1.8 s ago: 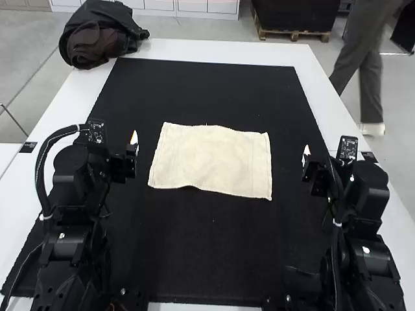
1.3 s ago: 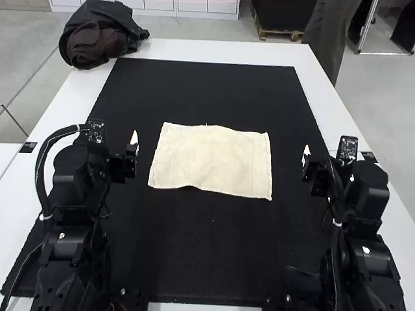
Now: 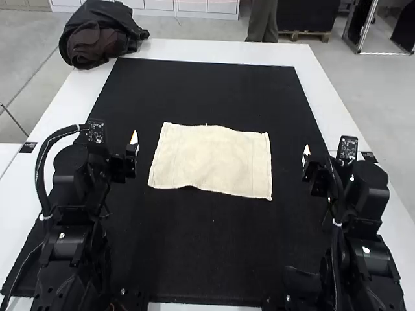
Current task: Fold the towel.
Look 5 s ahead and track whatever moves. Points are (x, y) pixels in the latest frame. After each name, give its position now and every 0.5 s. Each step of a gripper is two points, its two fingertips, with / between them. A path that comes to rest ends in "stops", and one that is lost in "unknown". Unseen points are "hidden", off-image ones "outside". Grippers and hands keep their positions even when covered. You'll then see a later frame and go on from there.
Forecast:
robot's left gripper: (102, 131)/(135, 134) (102, 131)/(135, 133) (102, 131)/(135, 134) (101, 127)/(135, 132) (79, 93)/(119, 96) (87, 49)/(123, 53) (109, 109)/(137, 109) (137, 131)/(161, 132) (144, 130)/(166, 132) (150, 129)/(171, 132) (151, 131)/(172, 134)
robot's right gripper: (309, 146)/(342, 147) (309, 147)/(342, 147) (309, 146)/(342, 147) (310, 144)/(343, 145) (323, 110)/(359, 107) (315, 58)/(348, 57) (293, 111)/(318, 113) (271, 125)/(294, 125) (265, 133)/(286, 133) (262, 139)/(282, 139) (258, 140)/(278, 140)

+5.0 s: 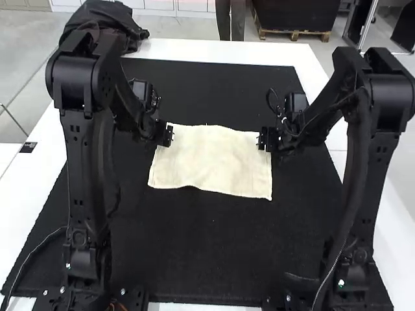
cream towel: (211, 160) (211, 160) (211, 160) (210, 159) (209, 159) (206, 159) (206, 158) (206, 159) (206, 162) (206, 168) (206, 172)
robot's left gripper: (151, 131)/(172, 134) (152, 133)/(172, 136) (152, 136)/(171, 139) (165, 136)/(165, 136) (163, 131)/(163, 131) (156, 129)/(156, 129) (156, 129)/(156, 129) (154, 125)/(154, 125) (153, 134)/(153, 134) (151, 141)/(151, 141) (149, 158)/(149, 158)
robot's right gripper: (258, 140)/(278, 140) (256, 140)/(276, 140) (256, 140)/(275, 140) (264, 141)/(264, 141) (265, 141)/(265, 141) (266, 132)/(266, 132) (267, 124)/(267, 124) (267, 127)/(267, 127) (268, 135)/(268, 135) (268, 143)/(268, 143) (268, 160)/(268, 160)

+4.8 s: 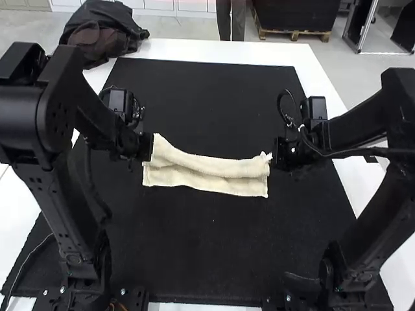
cream towel: (206, 171) (206, 174) (206, 176) (206, 176) (206, 176) (205, 176) (204, 176) (204, 176) (204, 175) (203, 172) (194, 170)
robot's left gripper: (150, 148)/(150, 148) (149, 166)/(149, 166) (138, 175)/(155, 176) (133, 169)/(157, 171) (122, 159)/(148, 163) (103, 134)/(130, 135) stops
robot's right gripper: (268, 154)/(268, 154) (268, 169)/(268, 169) (268, 179)/(278, 179) (268, 178)/(288, 179) (270, 169)/(290, 169) (269, 165)/(289, 165) (257, 173)/(276, 172) (262, 175)/(272, 174) (262, 175)/(262, 175) (259, 150)/(259, 150) (232, 141)/(232, 141)

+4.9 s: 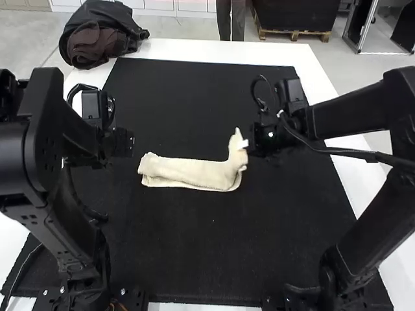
cream towel: (196, 170) (188, 170) (182, 170) (177, 169) (173, 169) stops
robot's left gripper: (102, 137)/(130, 136) (100, 138)/(128, 137) (99, 139)/(128, 138) (97, 140)/(125, 137) (91, 141)/(119, 137) (91, 140)/(119, 137) (91, 140)/(119, 137) (91, 140)/(119, 137) (90, 139)/(119, 135) (90, 132)/(119, 129) (87, 103)/(117, 100)
robot's right gripper: (239, 143)/(239, 143) (214, 142)/(214, 142) (190, 144)/(190, 144) (171, 144)/(171, 144) (159, 145)/(159, 145) (151, 140)/(153, 140) (144, 137)/(152, 137) (158, 145)/(159, 145) (162, 159)/(162, 159) (164, 164)/(164, 164) (177, 86)/(177, 86)

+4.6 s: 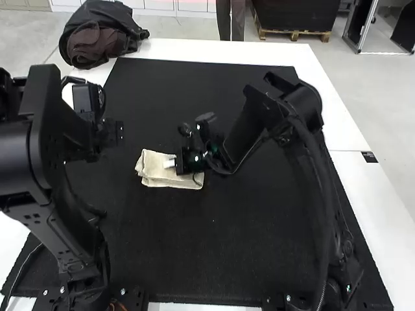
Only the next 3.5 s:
robot's left gripper: (89, 129)/(118, 126) (89, 94)/(119, 92) (103, 66)/(135, 65) (88, 28)/(124, 24) (80, 34)/(118, 27) (60, 47)/(102, 41) (72, 62)/(118, 71) (92, 99)/(129, 107)
robot's right gripper: (165, 160)/(165, 160) (185, 68)/(185, 68) (232, 14)/(240, 17) outside/(319, 1) (330, 30)/(357, 28) (354, 39)/(395, 46) (366, 85)/(413, 97) (350, 132)/(387, 148)

